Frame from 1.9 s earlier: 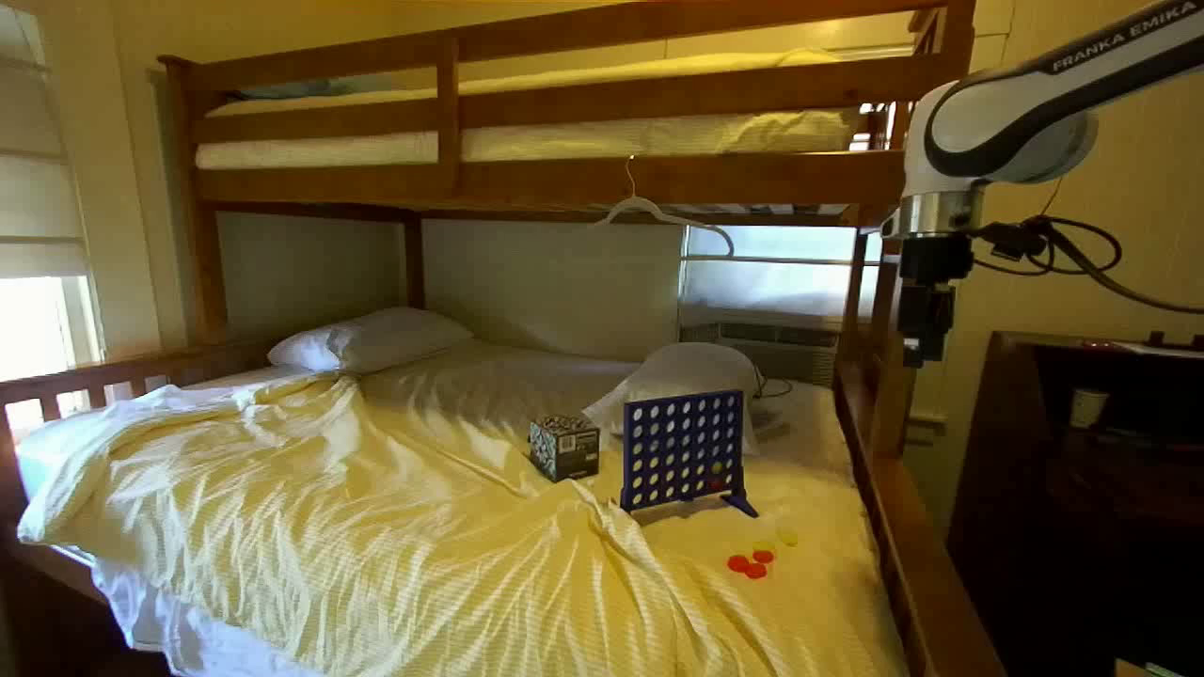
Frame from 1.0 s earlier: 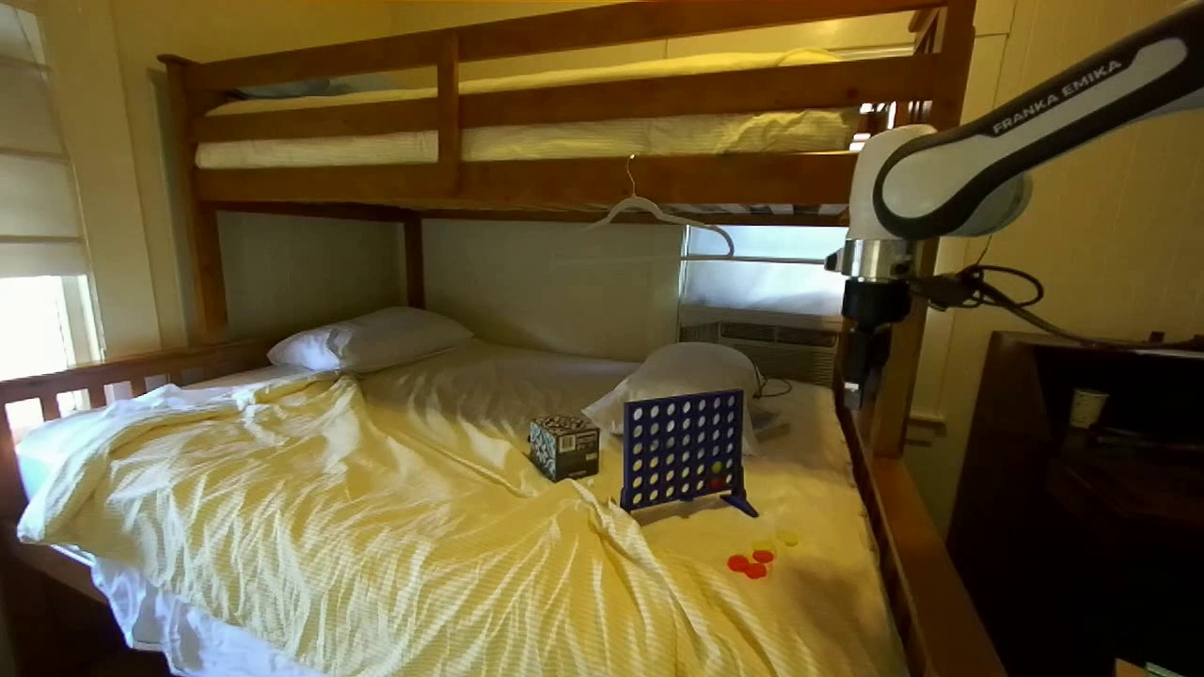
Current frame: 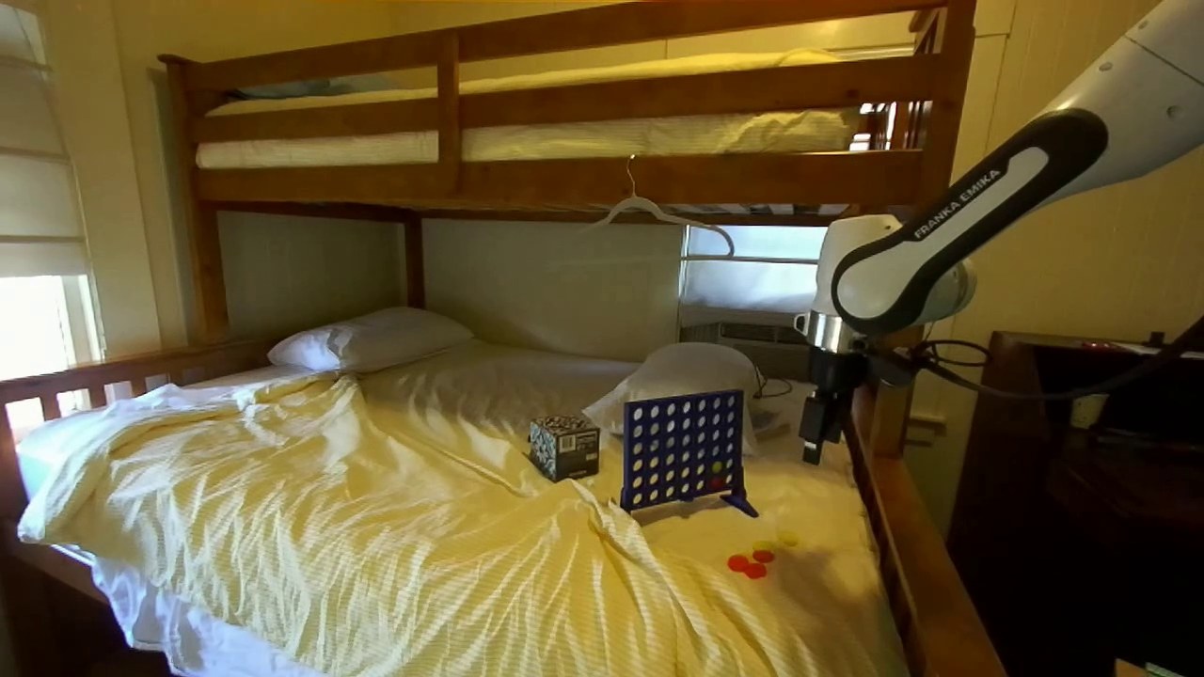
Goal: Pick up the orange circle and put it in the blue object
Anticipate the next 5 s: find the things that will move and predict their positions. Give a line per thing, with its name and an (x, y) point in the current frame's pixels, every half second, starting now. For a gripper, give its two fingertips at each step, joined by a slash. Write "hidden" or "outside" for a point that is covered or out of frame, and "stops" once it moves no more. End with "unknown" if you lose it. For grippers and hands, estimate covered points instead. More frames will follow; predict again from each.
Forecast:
gripper: (831, 441)/(811, 461) (829, 443)/(809, 464) (792, 481)/(774, 505) (774, 518)/(758, 546) (763, 531)/(749, 560) (749, 538)/(737, 568) (743, 551)/(735, 569) (740, 550)/(733, 566) (738, 552)/(733, 564) (736, 544)/(726, 566) (729, 548)/(721, 567)

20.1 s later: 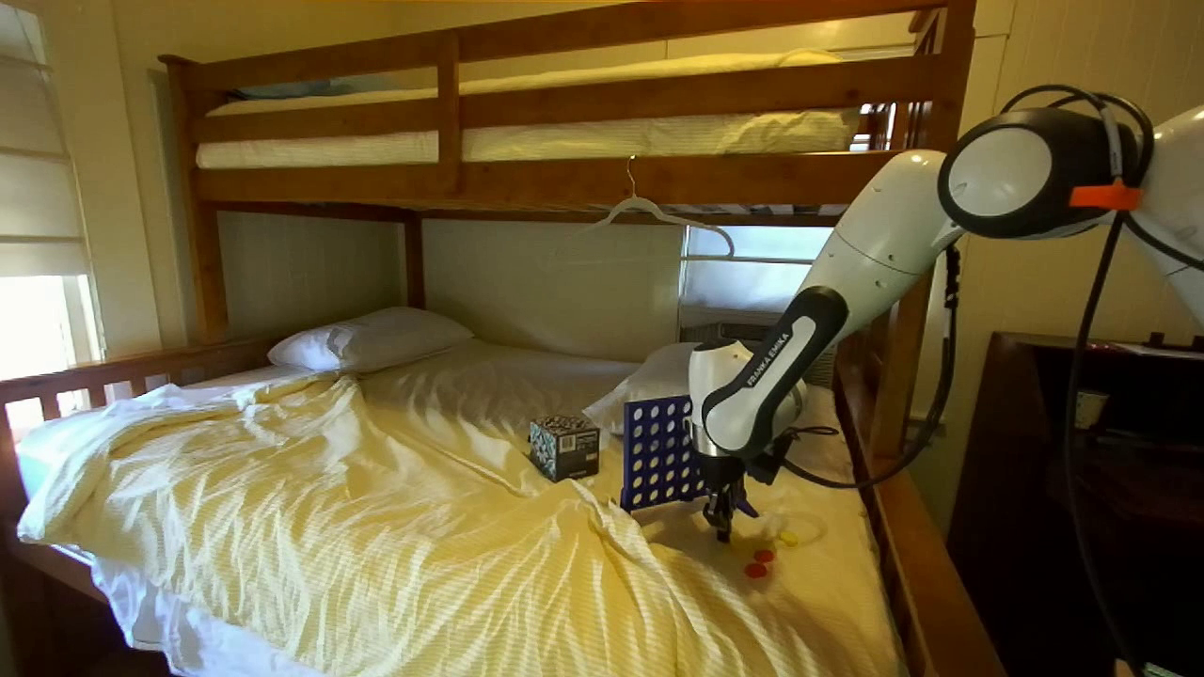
orange disc: (724, 536) (728, 516) (726, 496) (714, 465) (705, 431) (710, 408) (717, 400) (719, 393) (720, 386) stops
gripper: (725, 536)/(725, 538) (728, 517)/(727, 518) (730, 501)/(729, 502) (718, 471)/(716, 471) (703, 428)/(701, 427) (709, 405)/(708, 404) (718, 391)/(716, 389) (720, 385)/(719, 383) (721, 381)/(720, 379) (722, 374)/(721, 372) (725, 369)/(724, 367)

